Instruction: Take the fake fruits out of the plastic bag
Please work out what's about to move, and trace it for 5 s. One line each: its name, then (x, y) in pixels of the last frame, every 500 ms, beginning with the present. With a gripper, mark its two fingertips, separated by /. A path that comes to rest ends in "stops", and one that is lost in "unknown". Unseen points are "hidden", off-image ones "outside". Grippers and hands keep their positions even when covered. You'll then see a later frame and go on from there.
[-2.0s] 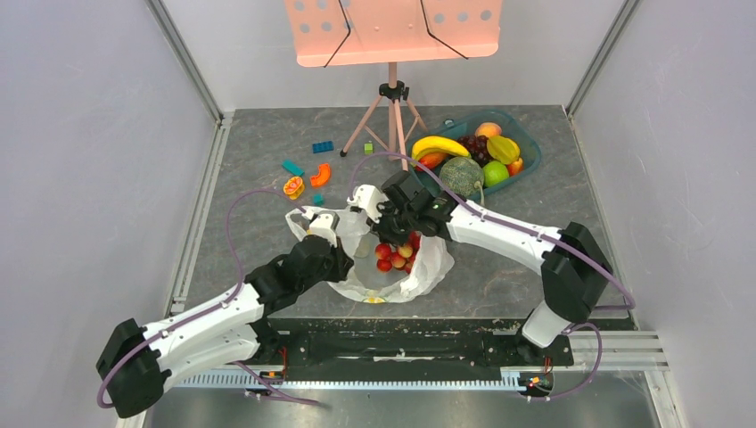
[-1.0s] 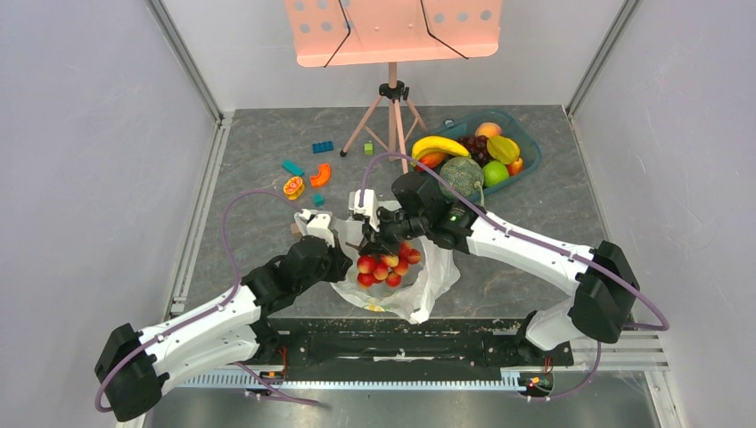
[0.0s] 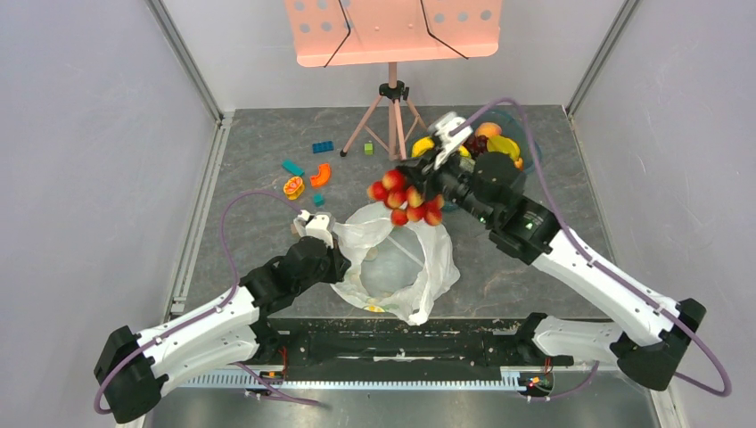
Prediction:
bunch of red lychees: (405, 197) (473, 172) (455, 159) (437, 147) (430, 155) (430, 161) (448, 144) (479, 133) (493, 144) stops
robot's right gripper: (399, 162)/(399, 162) (481, 138)/(481, 138) (462, 139)/(463, 139) (443, 116)/(444, 116) (436, 125)/(436, 126) (444, 141)/(444, 141) (446, 119)/(446, 119) (504, 104)/(505, 104) (505, 120)/(507, 121) (497, 110)/(521, 117) (507, 119)/(535, 127)

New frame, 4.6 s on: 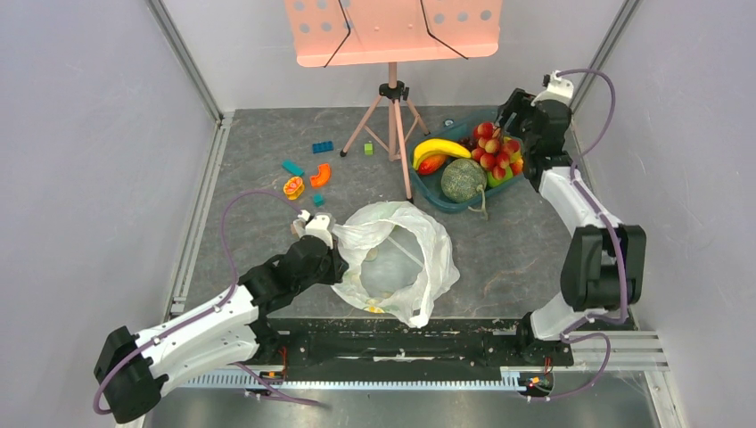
robot's left gripper: (347, 264)/(347, 264) (347, 261)/(347, 261) (347, 260)/(347, 260) (345, 250)/(345, 250) (351, 197)/(352, 197) (350, 174)/(350, 174) (370, 173)/(373, 173) (384, 170)/(388, 169) (392, 201)/(396, 201) (390, 212)/(393, 212) (397, 219)/(399, 219)
robot's right gripper: (502, 108)/(528, 115) (483, 132)/(511, 135) (386, 219)/(402, 203) (370, 259)/(380, 248) (393, 239)/(404, 232) (390, 241)/(405, 232) (404, 259)/(416, 250) (406, 260)/(418, 252) (406, 259)/(425, 246) (393, 256)/(418, 239) (380, 247)/(406, 229)

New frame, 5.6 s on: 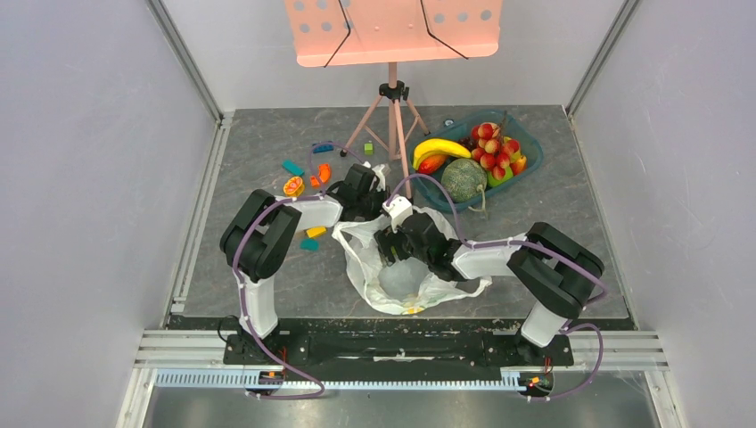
white plastic bag: (405, 262) (412, 267) (422, 270) stops
green apple: hidden hidden (417, 255) (419, 242) (435, 200) hidden hidden hidden (432, 170) (430, 176) (430, 176)
robot's left gripper: (402, 224)/(402, 224) (401, 226)/(401, 226) (396, 222)/(396, 222) (393, 220)/(393, 220) (381, 214)/(381, 214) (364, 229)/(364, 229) (358, 241)/(358, 241) (358, 241)/(358, 241) (360, 241)/(360, 241) (362, 243)/(365, 243) (352, 254)/(374, 251)
robot's right gripper: (379, 247)/(400, 230) (387, 245)/(403, 232) (406, 253)/(423, 239) (414, 263)/(430, 247) (418, 204)/(439, 190) (445, 168)/(468, 161) (428, 154)/(447, 145) (431, 160)/(453, 149) (434, 162)/(462, 147) (439, 155)/(472, 141) (441, 178)/(473, 163)

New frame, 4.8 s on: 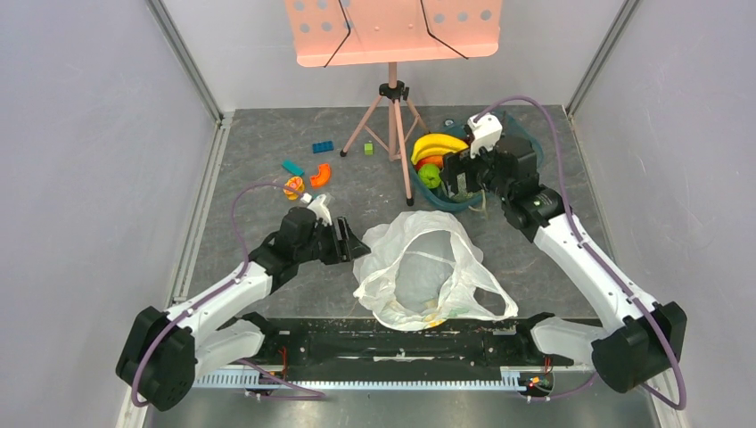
white plastic bag: (426, 271) (426, 271) (421, 272) (376, 234) (321, 202) (365, 193) (363, 226) (349, 235) (335, 229) (328, 225) (329, 226)
robot's left gripper: (354, 252)/(369, 250) (360, 261)/(383, 260) (368, 263)/(368, 263) (341, 211)/(341, 211) (294, 190)/(294, 190) (332, 176)/(332, 176) (304, 226)/(337, 227) (293, 218)/(327, 217) (304, 189)/(331, 185) (300, 195)/(316, 189) (311, 210)/(325, 204)
robot's right gripper: (441, 173)/(473, 158) (442, 188)/(473, 173) (446, 193)/(478, 178) (466, 197)/(501, 185) (473, 200)/(510, 190) (473, 203)/(509, 193) (471, 206)/(507, 196) (455, 219)/(487, 204) (397, 265)/(412, 246) (344, 238)/(353, 228) (334, 234)/(337, 230)

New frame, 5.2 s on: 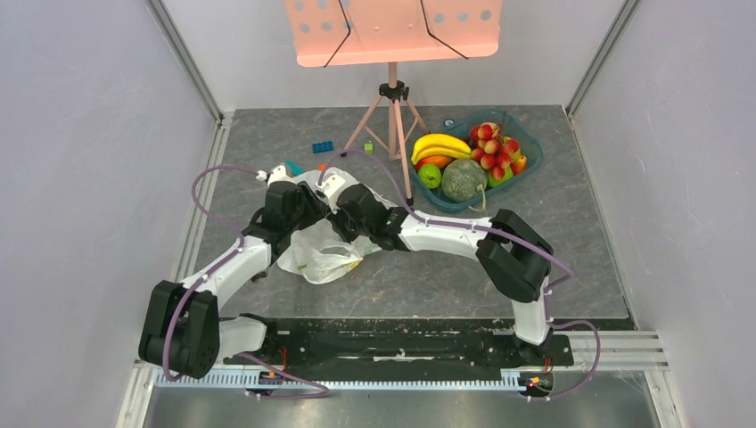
white plastic bag: (330, 226) (335, 223) (343, 220) (347, 218) stops
robot's right gripper: (335, 227)/(339, 223) (341, 224)/(357, 209) (341, 226)/(360, 208) (342, 215)/(362, 195) (350, 217)/(373, 197) (360, 224)/(379, 209) (363, 224)/(378, 212) (357, 216)/(370, 204) (351, 217)/(364, 206) (352, 227)/(367, 213) (361, 228)/(372, 217)

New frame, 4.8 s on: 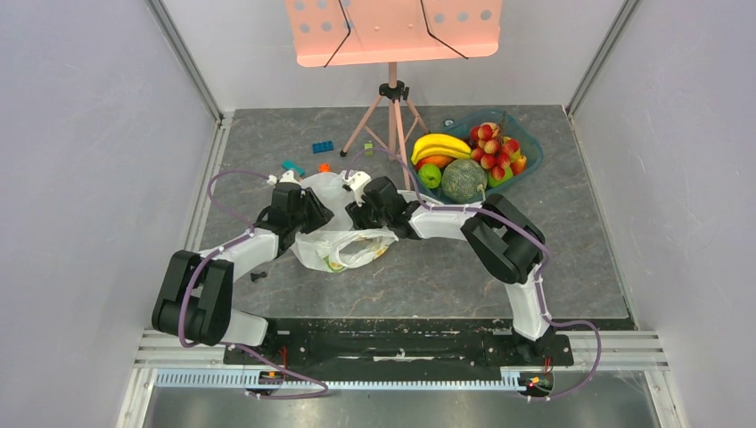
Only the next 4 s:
robot's left gripper: (324, 218)/(332, 214) (324, 218)/(332, 213) (324, 218)/(330, 214) (321, 222)/(327, 218) (321, 221)/(328, 218) (322, 222)/(328, 218) (320, 223)/(329, 217) (308, 221)/(332, 208) (292, 234)/(320, 226)
robot's right gripper: (356, 226)/(367, 215) (361, 219)/(371, 207) (380, 206)/(392, 196) (425, 167)/(440, 161) (439, 148)/(455, 143) (440, 146)/(460, 140) (437, 153)/(469, 144) (439, 169)/(472, 157) (460, 226)/(492, 216)

